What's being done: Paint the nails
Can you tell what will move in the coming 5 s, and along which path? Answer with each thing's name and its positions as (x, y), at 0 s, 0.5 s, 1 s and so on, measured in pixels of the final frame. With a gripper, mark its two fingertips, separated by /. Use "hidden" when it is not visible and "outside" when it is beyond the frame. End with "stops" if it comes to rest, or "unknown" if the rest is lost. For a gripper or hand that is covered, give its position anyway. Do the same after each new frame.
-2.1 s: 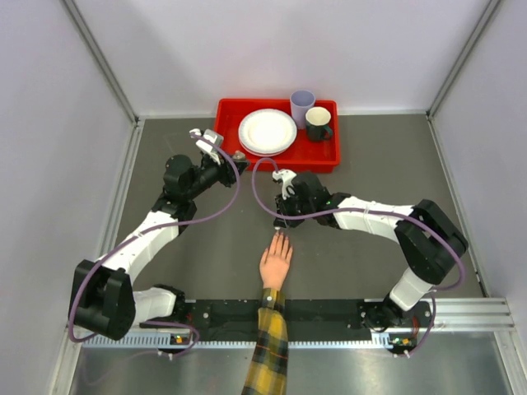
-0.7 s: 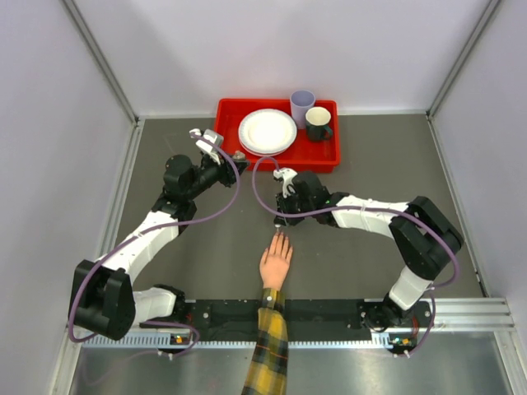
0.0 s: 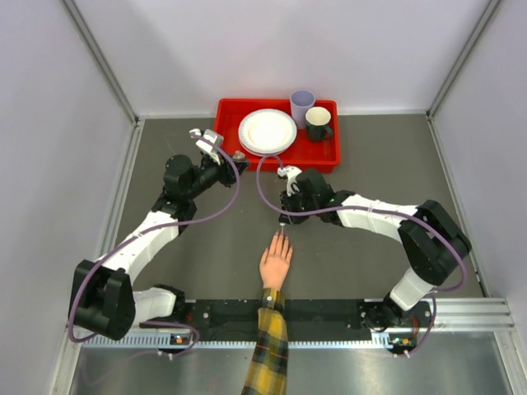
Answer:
nail polish bottle: (239, 156) (239, 156) (239, 156) (239, 156) (239, 156) (238, 156) (238, 157) (238, 157) (238, 157) (242, 167) (258, 193)
white brush cap: (282, 221) (278, 224) (278, 226) (279, 225) (280, 222) (276, 224) (277, 226) (277, 224) (279, 221) (284, 202) (280, 166)
robot's left gripper: (244, 159)/(249, 162) (244, 159)/(249, 162) (244, 159)/(249, 162) (244, 159)/(249, 162) (244, 159)/(249, 162) (244, 159)/(248, 162) (244, 160)/(248, 162) (244, 160)/(248, 162) (244, 160)/(248, 162) (252, 169)/(255, 173) (267, 198)/(267, 203)
robot's right gripper: (281, 219)/(283, 218) (276, 221)/(278, 220) (275, 224)/(277, 222) (277, 221)/(279, 220) (278, 218)/(280, 217) (274, 221)/(276, 220) (274, 222)/(276, 221) (274, 222)/(277, 220) (277, 217)/(279, 216) (289, 202)/(291, 201) (281, 154)/(283, 152)

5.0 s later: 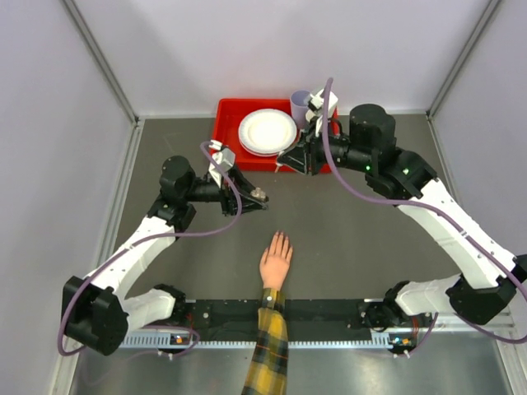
nail polish bottle: (259, 196) (262, 198) (263, 199) (263, 199) (263, 198) (263, 198) (263, 197) (260, 192) (252, 179) (256, 203) (254, 210)
white brush cap: (280, 162) (270, 174) (266, 180) (265, 180) (264, 181) (264, 184) (263, 184) (259, 182) (254, 169) (255, 193) (254, 200)
robot's left gripper: (268, 200)/(268, 205) (272, 204)/(271, 209) (272, 205)/(272, 210) (272, 204)/(272, 210) (272, 205)/(272, 210) (272, 204)/(272, 209) (272, 202)/(272, 207) (267, 193)/(269, 198) (261, 179)/(265, 183) (267, 211)/(266, 217) (265, 216)/(263, 222)
robot's right gripper: (278, 157)/(281, 154) (266, 176)/(268, 173) (263, 177)/(265, 175) (262, 179)/(263, 176) (262, 179)/(264, 176) (263, 181)/(265, 178) (261, 184)/(263, 182) (256, 182)/(259, 180) (250, 175)/(270, 168) (269, 205)/(272, 187) (256, 210)/(255, 197)

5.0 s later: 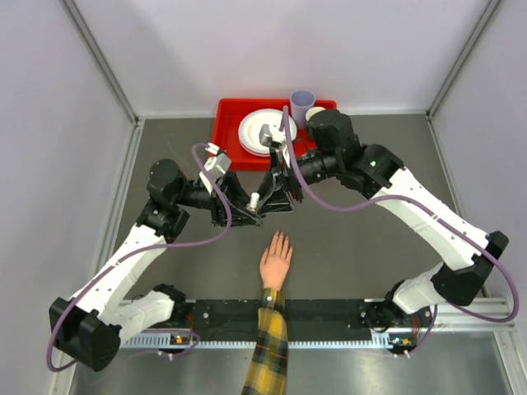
nail polish bottle: (254, 210) (256, 209) (258, 205) (248, 174) (249, 190) (251, 217) (252, 219) (254, 218) (247, 187) (248, 179) (254, 209)
white brush cap: (254, 200) (254, 199) (253, 195) (250, 164) (249, 180) (249, 208) (249, 209) (249, 208) (246, 177) (246, 169) (250, 199)
robot's left gripper: (265, 216)/(263, 222) (265, 218)/(263, 223) (267, 209)/(266, 214) (258, 172)/(261, 177) (264, 192)/(265, 199) (262, 224)/(259, 231) (262, 226)/(259, 232) (262, 225)/(259, 232) (256, 178)/(259, 183) (260, 182)/(263, 188) (265, 215)/(263, 221)
robot's right gripper: (256, 210)/(255, 198) (254, 205)/(253, 194) (250, 193)/(250, 192) (247, 162)/(248, 161) (247, 189)/(265, 171) (259, 219)/(257, 199) (250, 216)/(247, 204) (245, 208)/(245, 206) (243, 169)/(244, 168) (249, 169)/(269, 155) (257, 208)/(254, 194)

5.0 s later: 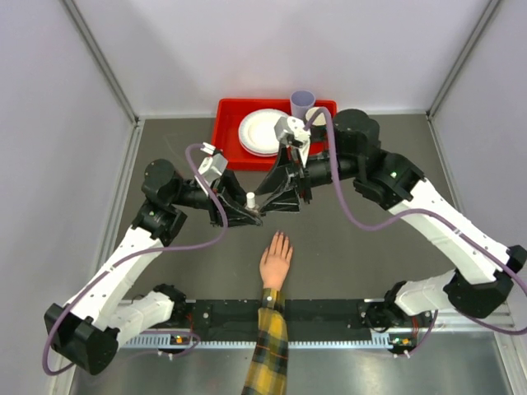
nail polish bottle: (254, 209) (254, 212) (249, 175) (248, 174) (254, 206) (254, 213) (255, 204) (246, 175) (252, 191) (252, 205) (251, 208)
white brush cap: (250, 199) (249, 202) (247, 166) (245, 167) (249, 196) (249, 201) (248, 194) (241, 165) (247, 182) (247, 195) (246, 197)
robot's left gripper: (265, 214)/(263, 221) (264, 218)/(262, 224) (260, 175)/(263, 181) (256, 170)/(259, 175) (266, 213)/(264, 219) (264, 218)/(261, 225) (266, 207)/(265, 214) (252, 168)/(256, 172) (262, 187)/(263, 193) (264, 212)/(261, 219) (263, 215)/(261, 221)
robot's right gripper: (258, 207)/(255, 193) (247, 206)/(246, 201) (246, 169)/(247, 168) (242, 175)/(255, 164) (262, 196)/(263, 186) (250, 208)/(247, 196) (246, 193)/(246, 192) (239, 160)/(240, 159) (257, 174)/(268, 158) (253, 208)/(251, 195) (243, 204)/(241, 194)

